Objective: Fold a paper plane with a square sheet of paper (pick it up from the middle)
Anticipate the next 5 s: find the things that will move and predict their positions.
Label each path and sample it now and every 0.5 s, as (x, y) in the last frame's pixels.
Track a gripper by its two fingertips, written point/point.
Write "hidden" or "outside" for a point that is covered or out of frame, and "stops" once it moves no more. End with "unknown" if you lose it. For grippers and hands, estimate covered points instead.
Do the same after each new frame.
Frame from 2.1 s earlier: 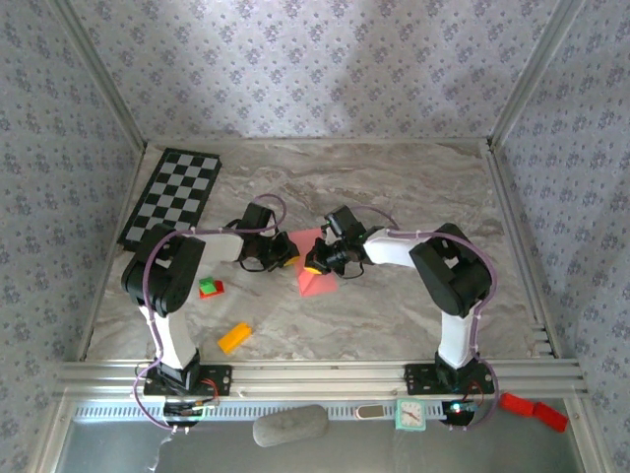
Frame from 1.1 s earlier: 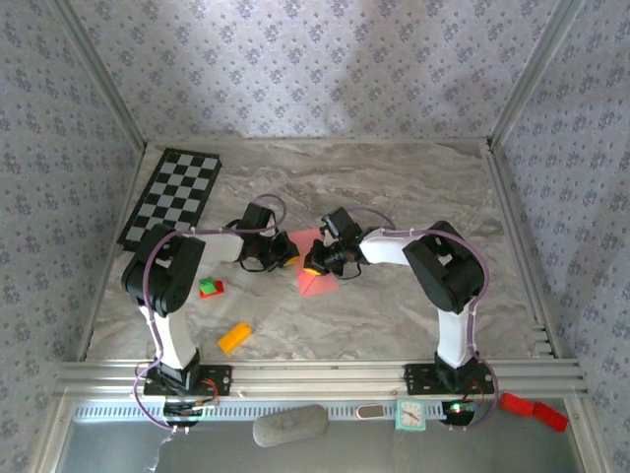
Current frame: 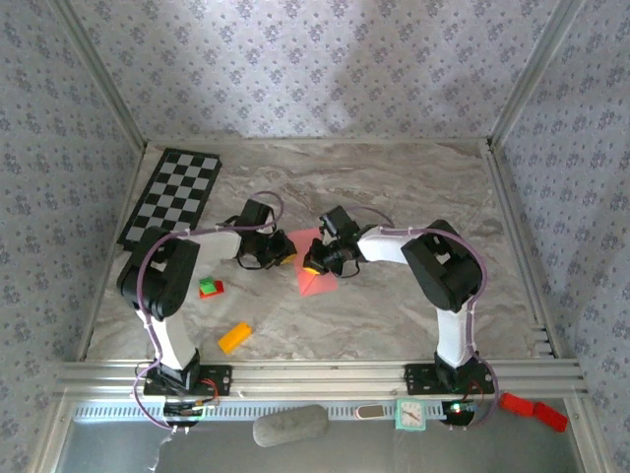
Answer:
robot's left gripper: (293, 256)/(295, 254) (276, 244)/(278, 242) (289, 256)/(291, 255) (298, 265)/(298, 265) (298, 265)/(298, 265) (296, 266)/(297, 266) (297, 265)/(297, 265) (297, 262)/(298, 262) (303, 270)/(304, 269) (307, 280)/(307, 279) (305, 282)/(306, 282)

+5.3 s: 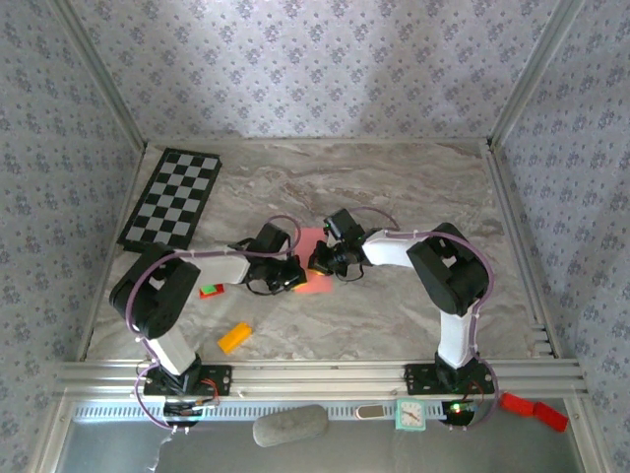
robot's left gripper: (304, 283)/(304, 283) (293, 292)/(293, 292) (302, 281)/(302, 281) (301, 283)/(301, 283) stops
robot's right gripper: (312, 269)/(313, 269) (312, 269)/(313, 269) (312, 269)/(313, 269) (313, 268)/(313, 268) (309, 274)/(309, 274) (324, 261)/(324, 261) (334, 242)/(334, 242) (316, 266)/(316, 266) (334, 252)/(335, 252) (315, 261)/(315, 261) (313, 268)/(313, 268)

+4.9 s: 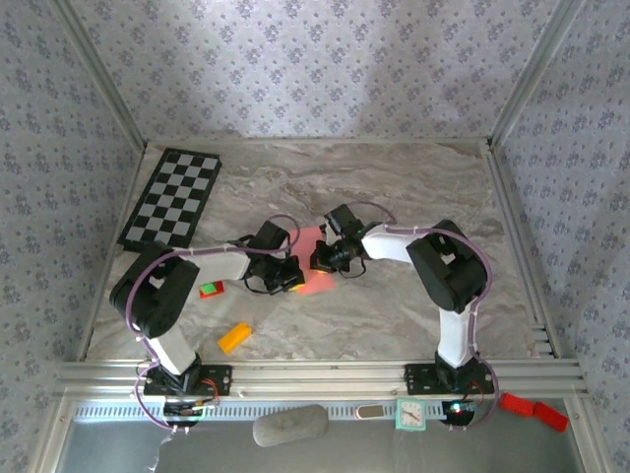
pink paper sheet: (311, 260) (312, 260) (312, 259) (312, 259) (312, 259) (311, 258) (311, 258) (311, 258) (310, 249) (308, 225) (301, 212)
robot's left gripper: (303, 285)/(303, 285) (298, 295)/(298, 295) (300, 271)/(302, 270) (298, 262)/(299, 260) (295, 267)/(297, 266) (296, 267)/(297, 266) (296, 267)/(297, 266) (295, 267)/(297, 266) (286, 265)/(291, 261) (282, 251)/(298, 232) (296, 230)/(302, 217)
robot's right gripper: (313, 268)/(313, 268) (313, 268)/(313, 268) (316, 260)/(323, 263) (317, 255)/(329, 262) (316, 256)/(327, 263) (312, 258)/(321, 263) (314, 259)/(323, 265) (309, 260)/(313, 263) (310, 260)/(310, 260) (312, 218)/(312, 218) (308, 214)/(308, 214)

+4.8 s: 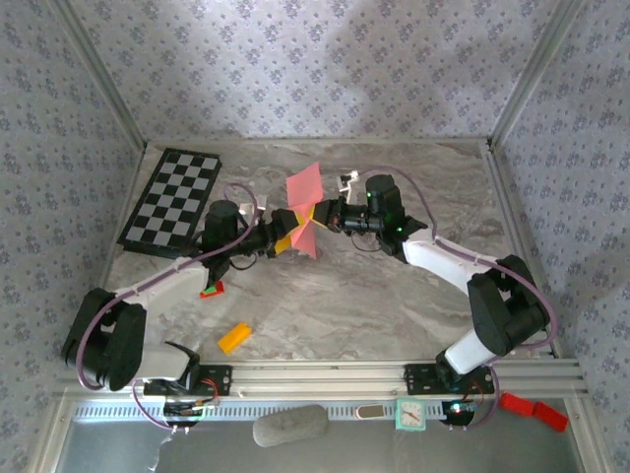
pink paper sheet: (304, 210) (297, 215) (289, 220) (283, 225) hidden (286, 248) (287, 250) (289, 252) (299, 255) (310, 258) (317, 260)
robot's left gripper: (294, 238)/(303, 221) (297, 226)/(301, 218) (297, 224)/(297, 223) (278, 225)/(280, 225) (266, 244)/(267, 244) (300, 259)/(314, 260) (270, 242)/(291, 233) (236, 257)/(260, 240) (246, 265)/(268, 248) (279, 287)/(294, 276) (293, 293)/(302, 286)
robot's right gripper: (308, 213)/(308, 213) (308, 214)/(308, 214) (309, 215)/(314, 220) (340, 216)/(358, 225) (365, 216)/(386, 227) (377, 218)/(398, 230) (333, 240)/(352, 247) (280, 248)/(297, 252) (294, 259)/(311, 262) (312, 264)/(327, 266) (312, 264)/(327, 266)

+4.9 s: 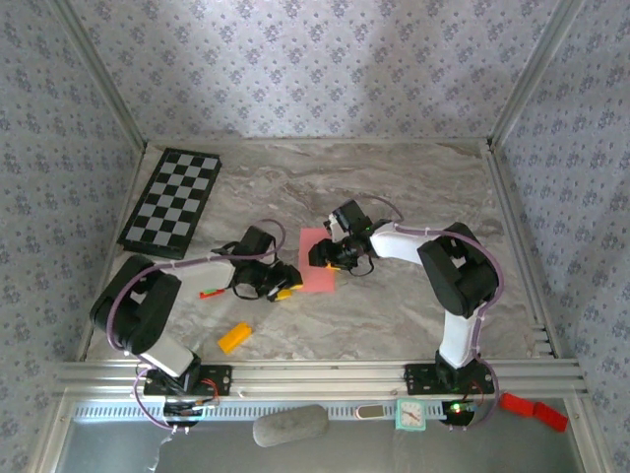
robot's left gripper: (291, 293)/(301, 285) (298, 289)/(306, 283) (295, 288)/(302, 282) (302, 284)/(309, 280) (302, 276)/(307, 272) (302, 270)/(305, 267) (305, 267)/(305, 267) (303, 259)/(303, 259) stops
robot's right gripper: (312, 264)/(327, 266) (313, 264)/(327, 266) (313, 263)/(327, 266) (313, 263)/(327, 265) (314, 263)/(328, 265) (314, 262)/(328, 265) (317, 262)/(337, 265) (324, 265)/(345, 254) (313, 282)/(328, 261) (309, 282)/(319, 264) (307, 278)/(313, 268)

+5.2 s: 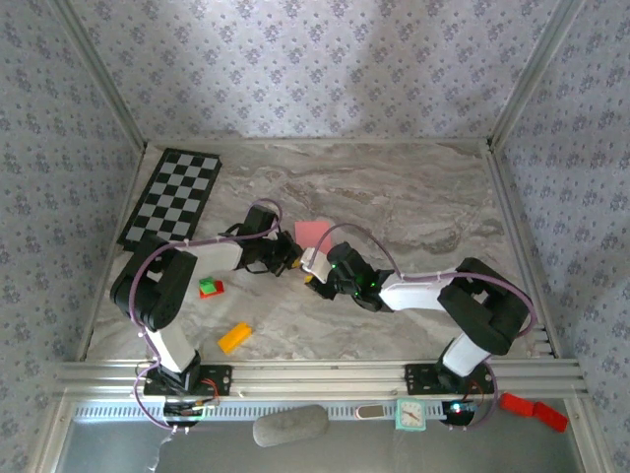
pink paper sheet: (314, 252) (313, 252) (308, 262) (308, 269) stops
robot's left gripper: (305, 258)/(305, 258) (294, 261)/(299, 254) (293, 247)/(298, 242) (299, 256)/(302, 254) stops
robot's right gripper: (308, 277)/(312, 269) (308, 275)/(309, 273) (307, 287)/(307, 287) (306, 292)/(306, 292) (312, 282)/(313, 282) (314, 278)/(314, 277) (318, 279)/(318, 279) stops

